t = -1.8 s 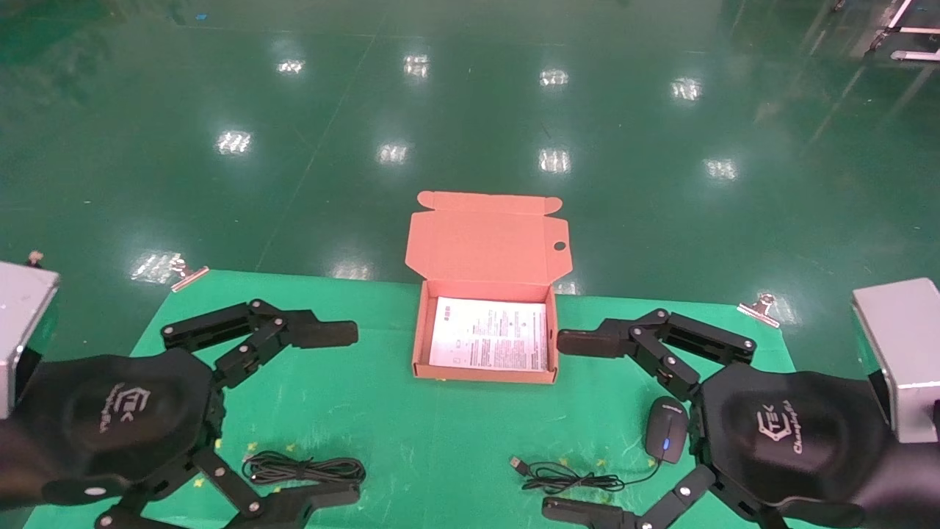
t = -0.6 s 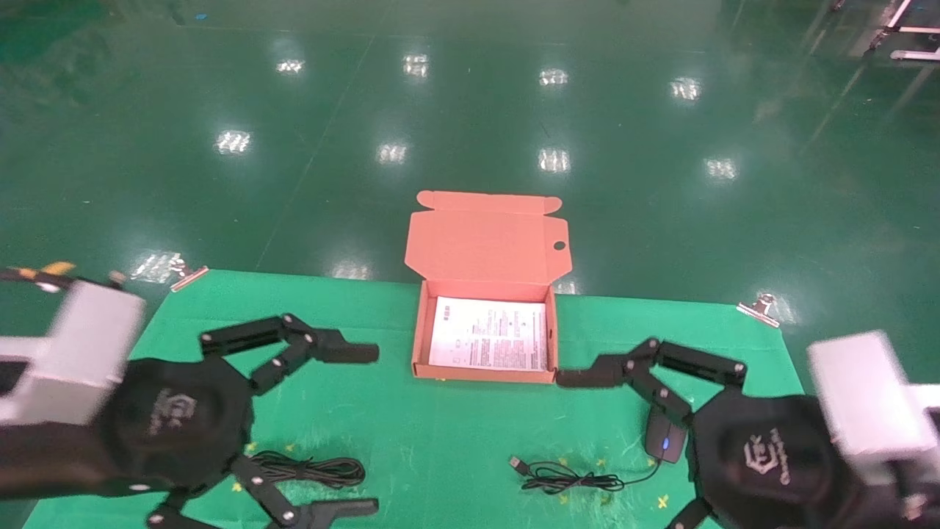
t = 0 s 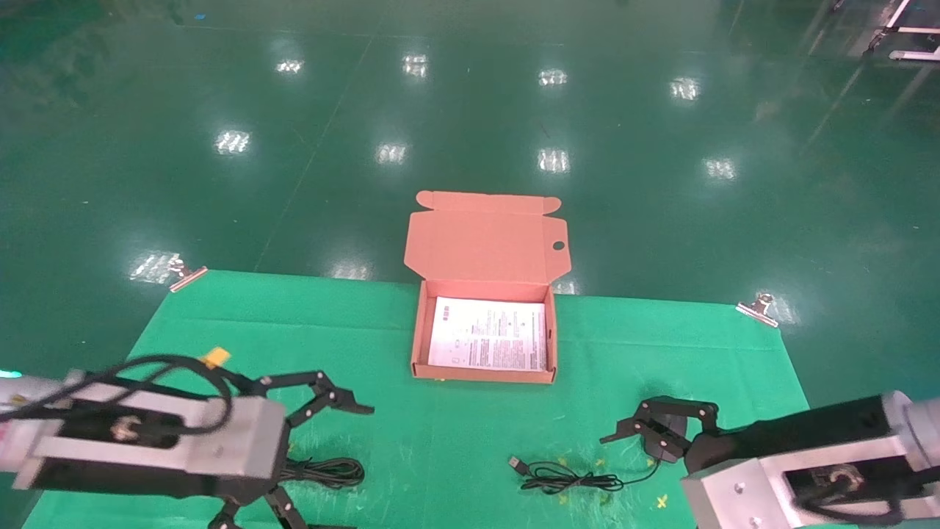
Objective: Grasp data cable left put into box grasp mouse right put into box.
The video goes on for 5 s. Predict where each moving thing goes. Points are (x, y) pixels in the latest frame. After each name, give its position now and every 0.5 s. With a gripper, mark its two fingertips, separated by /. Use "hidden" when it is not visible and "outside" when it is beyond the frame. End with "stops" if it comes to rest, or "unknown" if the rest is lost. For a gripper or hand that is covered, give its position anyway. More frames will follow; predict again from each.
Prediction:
coiled black data cable: (304, 469) (304, 469) (304, 469) (304, 469) (304, 469) (304, 469) (304, 469) (309, 466) (308, 466) (326, 363) (351, 234)
black wired mouse: (665, 429) (665, 429) (665, 429) (665, 429) (665, 429) (665, 429) (665, 429) (665, 429) (665, 428) (624, 332) (572, 212)
robot's left gripper: (339, 528)/(361, 440) (308, 512)/(337, 443) (289, 525)/(309, 459) (292, 515)/(297, 454) (298, 505)/(300, 447) (305, 501)/(305, 444) (306, 497)/(306, 449) (309, 485)/(309, 463) (304, 463)/(304, 457) (298, 352)/(298, 346) (343, 241)/(342, 235)
robot's right gripper: outside/(614, 461) outside/(627, 464) outside/(623, 466) outside/(599, 470) (608, 518)/(590, 458) (607, 513)/(591, 455) (605, 509)/(590, 460) (598, 495)/(591, 472) (599, 462)/(597, 456) (619, 288)/(619, 285) (553, 142)/(554, 138)

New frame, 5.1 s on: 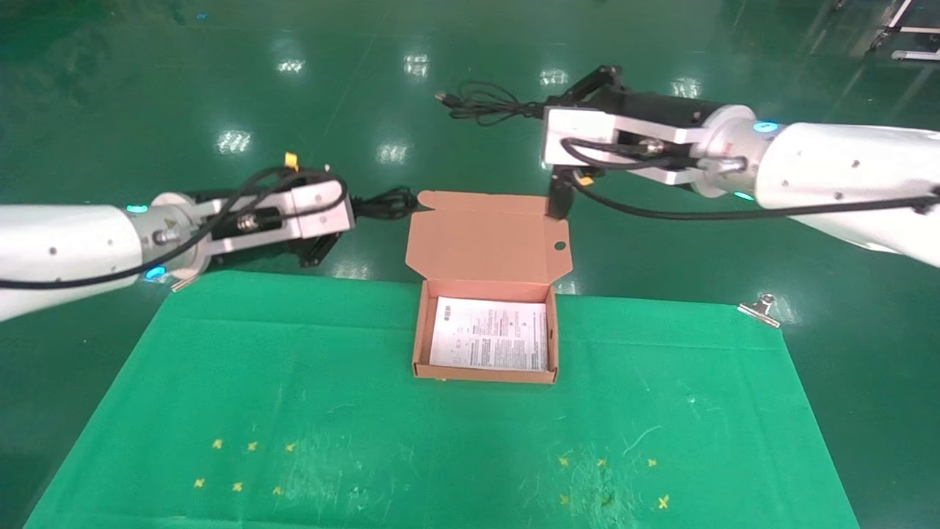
coiled black data cable: (355, 209) (361, 185) (350, 225) (317, 260) (297, 280) (298, 280) (308, 282) (358, 299) (421, 313) (474, 323) (483, 332)
black wired mouse: (561, 188) (520, 182) (514, 240) (498, 277) (484, 308) (475, 327) (467, 342) (467, 342) (467, 342) (467, 342) hidden
robot's left gripper: (349, 226)/(348, 220) (359, 196)/(357, 190) (345, 229)/(344, 224) (315, 270)/(314, 265) (290, 291)/(289, 285) (289, 291)/(288, 286) (290, 291)/(289, 286) (334, 306)/(334, 301) (424, 318)/(424, 313) (472, 324)/(472, 319) (484, 334)/(484, 329)
robot's right gripper: (541, 129)/(541, 125) (511, 104)/(511, 99) (499, 149)/(500, 145) (476, 204)/(476, 201) (454, 247)/(454, 244) (471, 286)/(472, 283) (493, 320)/(494, 317) (503, 316)/(504, 308) (558, 295)/(563, 269) (617, 296)/(628, 250) (642, 304)/(658, 246)

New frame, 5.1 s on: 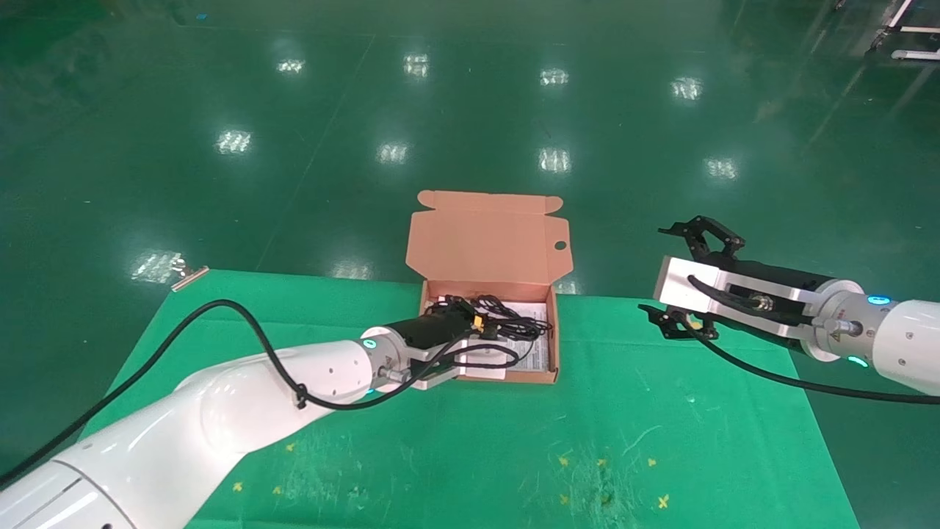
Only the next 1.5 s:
coiled black data cable: (485, 334) (477, 361) stops
robot's left gripper: (483, 335)/(484, 330) (474, 319)/(475, 304) (454, 260)/(449, 225) (446, 296)/(431, 246)
robot's right gripper: (643, 304)/(658, 246) (644, 289)/(662, 230) (654, 238)/(673, 175) (629, 282)/(651, 220)

